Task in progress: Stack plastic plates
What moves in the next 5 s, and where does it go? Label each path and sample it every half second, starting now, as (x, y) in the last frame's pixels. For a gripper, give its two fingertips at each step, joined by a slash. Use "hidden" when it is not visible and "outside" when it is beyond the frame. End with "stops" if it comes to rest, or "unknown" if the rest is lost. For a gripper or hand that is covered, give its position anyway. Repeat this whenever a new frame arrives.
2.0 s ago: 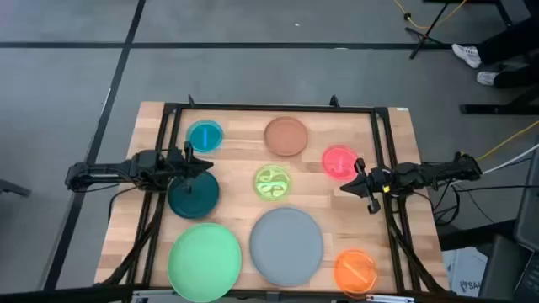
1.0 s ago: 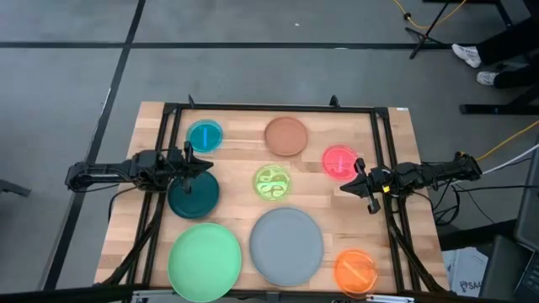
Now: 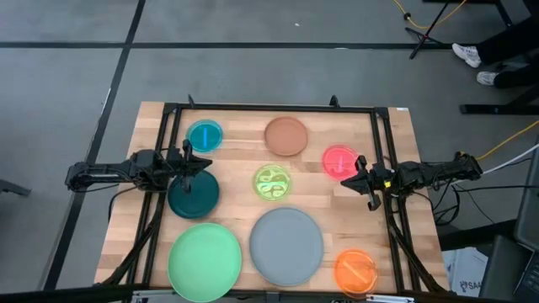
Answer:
robot's right gripper: (341, 183)/(341, 183) (329, 181)/(329, 181) (304, 188)/(304, 188) (283, 196)/(283, 196) (262, 209)/(262, 209) (241, 227)/(241, 226) (227, 236)/(227, 236) (229, 230)/(231, 222) (225, 228)/(228, 220) (224, 232)/(226, 224) (225, 235)/(228, 227)

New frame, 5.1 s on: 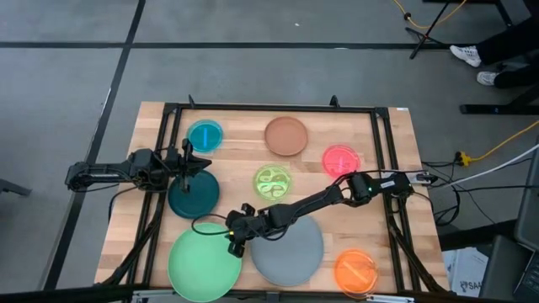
large green plate: (205, 262) (210, 263) (215, 263) (220, 261) (224, 258) (232, 255) (253, 252) (274, 248) (284, 247) (290, 247) (290, 245)
robot's right gripper: (226, 236)/(229, 228) (227, 235)/(229, 229) (226, 226)/(227, 225) (222, 225)/(222, 225) (222, 220)/(222, 220) (231, 218)/(231, 218) (251, 214)/(251, 214) (283, 212)/(283, 212) (304, 211)/(304, 211) (306, 214)/(306, 214) (307, 213)/(308, 212)

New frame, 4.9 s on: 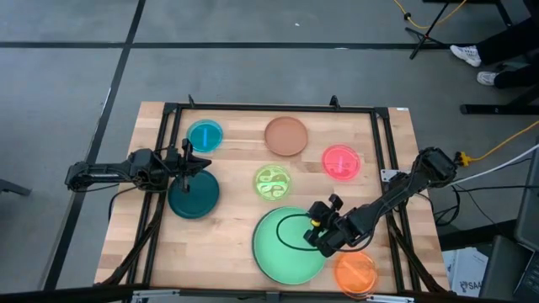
robot's left gripper: (211, 162)/(211, 162) (211, 160)/(211, 160) (212, 156)/(212, 164) (215, 164)/(214, 173) (218, 175)/(217, 184) (216, 191)/(215, 199) (207, 209)/(206, 217) (199, 217)/(198, 226) (198, 211)/(199, 220) stops

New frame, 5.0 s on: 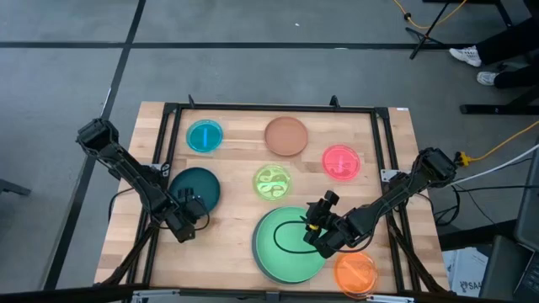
dark teal plate: (195, 192) (200, 194) (208, 197) (219, 201) (239, 210) (264, 221) (283, 241) (287, 237) stops
robot's left gripper: (198, 214)/(198, 216) (202, 217)/(202, 219) (206, 219)/(206, 219) (213, 222)/(213, 222) (225, 229)/(225, 230) (249, 245)/(249, 246) (265, 260)/(265, 260) (270, 253)/(269, 255) (262, 247)/(258, 253) (247, 220)/(245, 227) (247, 188)/(247, 195)
robot's right gripper: (301, 215)/(307, 204) (300, 216)/(307, 204) (300, 216)/(306, 205) (300, 216)/(306, 205) (295, 220)/(300, 208) (291, 225)/(297, 212) (292, 229)/(297, 216) (292, 231)/(297, 217) (292, 231)/(297, 217) (295, 217)/(300, 205) (294, 183)/(297, 171)

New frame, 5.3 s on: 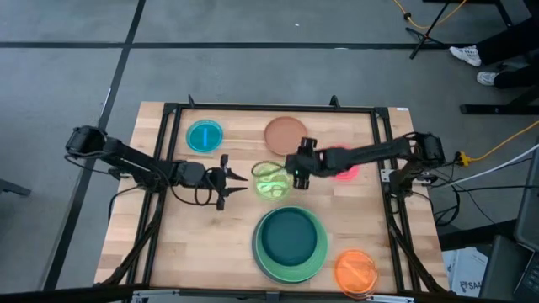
brown plate: (286, 136) (286, 136) (286, 136) (288, 136) (293, 135) (296, 139) (292, 166) (288, 193) (287, 216) (289, 228) (289, 229)
robot's right gripper: (294, 167)/(296, 155) (291, 158)/(294, 147) (292, 158)/(294, 147) (290, 157)/(291, 147) (291, 154)/(291, 152) (291, 152)/(291, 152) (286, 176)/(286, 176) (286, 214)/(286, 213) (294, 248)/(294, 248) (293, 253)/(293, 253) (293, 251)/(293, 246)

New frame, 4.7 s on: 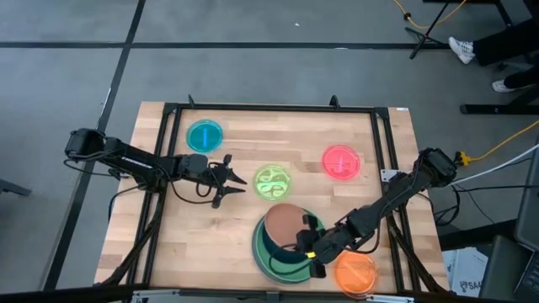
small pink plate: (340, 162) (340, 162) (340, 162) (340, 162) (340, 162) (340, 162) (340, 162) (339, 161) (333, 159) (312, 163) (291, 178)
robot's right gripper: (293, 251)/(293, 251) (294, 255)/(294, 245) (303, 237)/(303, 226) (310, 224)/(312, 215) (324, 199)/(328, 192) (329, 180)/(333, 174) (328, 178)/(333, 171) (332, 177)/(335, 172) (328, 174)/(329, 173) (310, 174)/(310, 174) (297, 193)/(297, 193)

